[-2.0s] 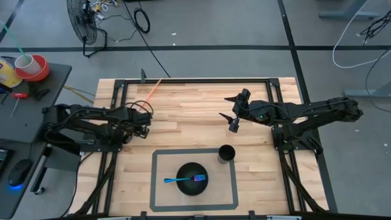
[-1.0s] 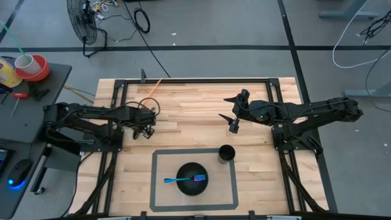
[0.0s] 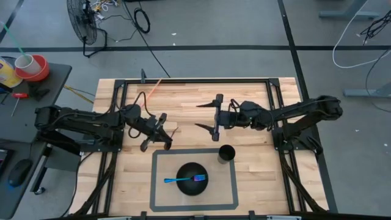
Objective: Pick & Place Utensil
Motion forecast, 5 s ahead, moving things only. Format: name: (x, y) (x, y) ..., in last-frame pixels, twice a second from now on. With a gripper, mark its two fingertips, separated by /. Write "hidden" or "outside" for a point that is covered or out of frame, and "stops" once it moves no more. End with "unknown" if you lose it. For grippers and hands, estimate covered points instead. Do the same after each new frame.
dark metal spoon: (170, 140) (170, 140) (171, 142) (174, 142) (173, 143) (174, 143) (178, 144) (185, 156) (187, 170) stops
robot's left gripper: (172, 141)/(172, 142) (172, 142)/(172, 142) (172, 142)/(172, 143) (176, 144)/(175, 144) (176, 144)/(175, 145) (176, 144)/(175, 145) (175, 141)/(170, 148) (169, 120)/(168, 130) stops
robot's right gripper: (194, 123)/(196, 107) (179, 139)/(175, 123) (176, 137)/(173, 127) (177, 140)/(174, 132) (177, 139)/(175, 133) (176, 136)/(176, 136) (176, 131)/(176, 130) (177, 143)/(177, 143) (177, 159)/(177, 159) stops

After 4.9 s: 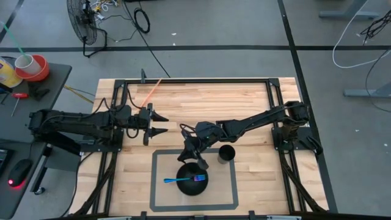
robot's left gripper: (169, 121)/(168, 129) (169, 121)/(168, 129) (169, 121)/(168, 129) (169, 121)/(168, 130) (169, 121)/(168, 130) (169, 121)/(168, 130) (169, 121)/(168, 130) (169, 121)/(168, 130) (169, 121)/(168, 130) (154, 100)/(160, 104) (148, 90)/(155, 91)
robot's right gripper: (178, 160)/(178, 160) (177, 154)/(177, 153) (179, 159)/(179, 159) (179, 158)/(179, 158) (180, 155)/(180, 155) (181, 154)/(181, 153) (182, 152)/(182, 151) (182, 152)/(183, 149) (183, 150)/(184, 144) (190, 135)/(193, 126) (190, 136)/(192, 129)

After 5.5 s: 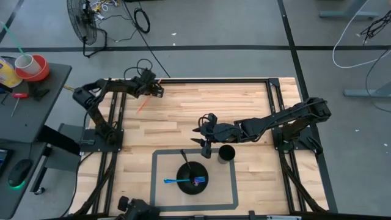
orange straw: (148, 96) (148, 97) (157, 101) (177, 108) (197, 115) (213, 126) (224, 134) (227, 141) (229, 145) (230, 149) (233, 147)
robot's left gripper: (151, 89)/(157, 91) (153, 90)/(155, 90) (155, 85)/(156, 85) (188, 93)/(188, 94) (204, 112)/(204, 113) (224, 124)/(224, 124) (233, 127)/(233, 127) (234, 135)/(234, 135) (236, 138)/(236, 138) (238, 139)/(237, 143) (238, 135)/(238, 141)
robot's right gripper: (191, 138)/(193, 130) (191, 138)/(193, 130) (198, 136)/(200, 128) (204, 126)/(207, 118) (215, 122)/(218, 115) (229, 129)/(232, 120) (235, 138)/(237, 129) (241, 137)/(244, 128) (241, 137)/(244, 128) (241, 137)/(244, 129) (244, 136)/(247, 128)

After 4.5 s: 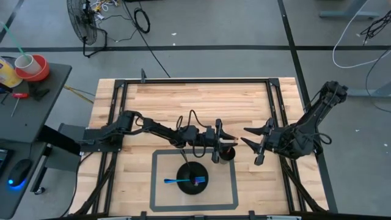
robot's left gripper: (238, 139)/(237, 143) (238, 135)/(238, 141) (233, 133)/(234, 135) (190, 111)/(190, 112) (165, 107)/(165, 107) (152, 123)/(152, 123) (154, 125)/(154, 125) (153, 126)/(153, 126) (154, 122)/(154, 123) (155, 128)/(155, 128) (155, 128)/(155, 128)
robot's right gripper: (241, 137)/(244, 129) (244, 136)/(247, 128) (246, 139)/(247, 130) (244, 137)/(246, 127) (247, 123)/(248, 115) (255, 121)/(255, 116) (250, 135)/(250, 134) (252, 138)/(252, 138) (249, 135)/(249, 135) (247, 130)/(247, 130) (245, 123)/(245, 122)

